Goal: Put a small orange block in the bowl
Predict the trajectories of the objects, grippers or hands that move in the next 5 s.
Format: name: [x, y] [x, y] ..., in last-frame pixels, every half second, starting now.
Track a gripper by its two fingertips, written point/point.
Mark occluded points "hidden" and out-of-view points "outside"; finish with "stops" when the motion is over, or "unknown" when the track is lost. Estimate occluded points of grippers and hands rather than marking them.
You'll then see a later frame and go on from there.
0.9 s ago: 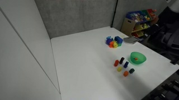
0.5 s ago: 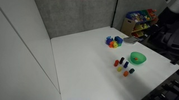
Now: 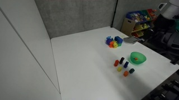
small red-orange block: [117, 62] [117, 62] [117, 62] [117, 62] [117, 62] [117, 62] [117, 62] [119, 60] [125, 57] [131, 53] [138, 53]
gripper: [149, 40]/[141, 43] [144, 47]/[137, 49] [137, 51]/[130, 54] [130, 55]/[123, 57] [123, 59]/[116, 61] [120, 60]/[113, 62] [120, 62]/[114, 63] [118, 61]/[115, 61] [120, 56]/[118, 56] [131, 51]/[128, 52] [140, 54]/[138, 54]

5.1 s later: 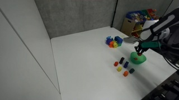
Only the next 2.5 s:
small red-orange block: [140, 54] [138, 58] [138, 60] stops
gripper: [141, 54]/[138, 55] [140, 58]/[137, 58] [140, 57]/[134, 57] [138, 51]/[129, 52] [140, 49]/[131, 51] [145, 44]/[136, 46]

